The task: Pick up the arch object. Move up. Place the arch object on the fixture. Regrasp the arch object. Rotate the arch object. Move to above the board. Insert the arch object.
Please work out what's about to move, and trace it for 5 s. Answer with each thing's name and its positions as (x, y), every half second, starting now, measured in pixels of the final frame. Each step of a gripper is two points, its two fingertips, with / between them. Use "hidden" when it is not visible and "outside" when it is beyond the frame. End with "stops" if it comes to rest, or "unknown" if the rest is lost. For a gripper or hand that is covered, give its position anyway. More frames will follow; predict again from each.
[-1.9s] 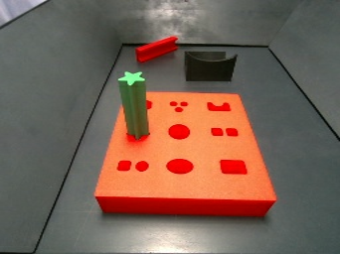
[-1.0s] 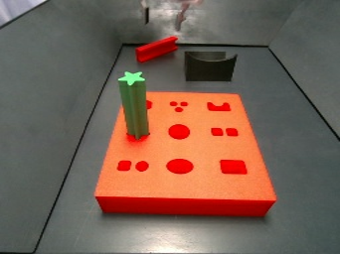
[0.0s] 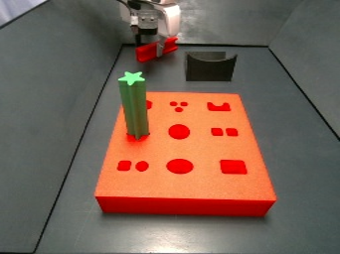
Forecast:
red arch block: (156, 49) (155, 49) (154, 48) (154, 48) (153, 48) (152, 41) (152, 28) (152, 16) hidden hidden hidden
gripper: (159, 55)/(140, 47) (153, 61)/(135, 53) (149, 60)/(138, 55) (148, 59)/(140, 55) (147, 60)/(139, 56) (148, 50)/(139, 47) (148, 39)/(139, 37) (147, 25)/(139, 23) (146, 8)/(137, 6) outside outside

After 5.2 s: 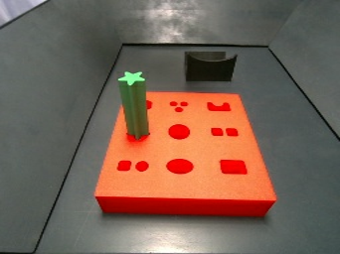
red arch block: hidden hidden (196, 2) (206, 12) (211, 19) (211, 30) (210, 42) (209, 51) stops
gripper: outside outside (208, 9)/(190, 9) (222, 11)/(204, 11) (228, 11)/(210, 10) (227, 19)/(209, 19) (223, 47)/(207, 47) (229, 55)/(199, 55) (238, 35)/(200, 35) (244, 7)/(203, 7) outside

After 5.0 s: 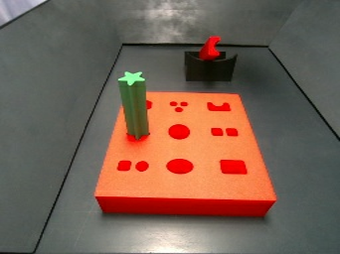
red arch block: (209, 52) (209, 52) (209, 52) (209, 52) (209, 52) (209, 52) (209, 52) (209, 52) (208, 51) (207, 50) (195, 32)
gripper: outside outside outside outside outside outside outside (239, 18)/(202, 17) (233, 45)/(199, 45) (221, 56)/(206, 55) (208, 29)/(193, 29)

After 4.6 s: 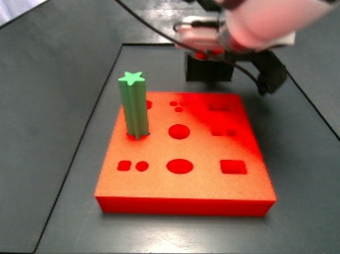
red arch block: (207, 50) (192, 27) (177, 5) hidden (151, 0) (152, 0) (152, 1) (152, 10) (152, 31) (154, 45) (154, 46)
gripper: (219, 52)/(204, 52) (206, 24)/(190, 23) outside outside outside outside outside outside (162, 22)/(147, 21) (173, 36)/(139, 35) (174, 11)/(137, 11)

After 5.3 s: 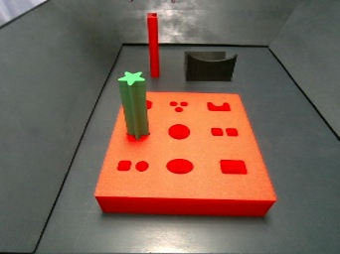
red arch block: (154, 46) (154, 46) (154, 46) (154, 46) (154, 46) (154, 46) (154, 46) (148, 39) (142, 17) (138, 0) (140, 0)
gripper: (173, 2)/(136, 2) (171, 4)/(138, 0) (167, 5)/outside (162, 6)/outside (156, 7)/outside (153, 16)/(154, 6) (154, 42)/(155, 30) (150, 31)/(151, 26) (143, 2)/outside outside outside

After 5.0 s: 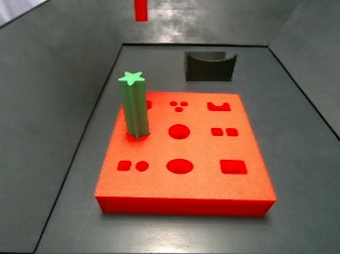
red arch block: (140, 0) (155, 0) (162, 0) (167, 0) (167, 0) (176, 8) (198, 27) (210, 45) (222, 62) (227, 67) (225, 81)
gripper: outside outside outside outside outside outside outside (226, 33)/(201, 32) (238, 53)/(214, 52) (244, 55)/(221, 54) (237, 75)/(216, 74)

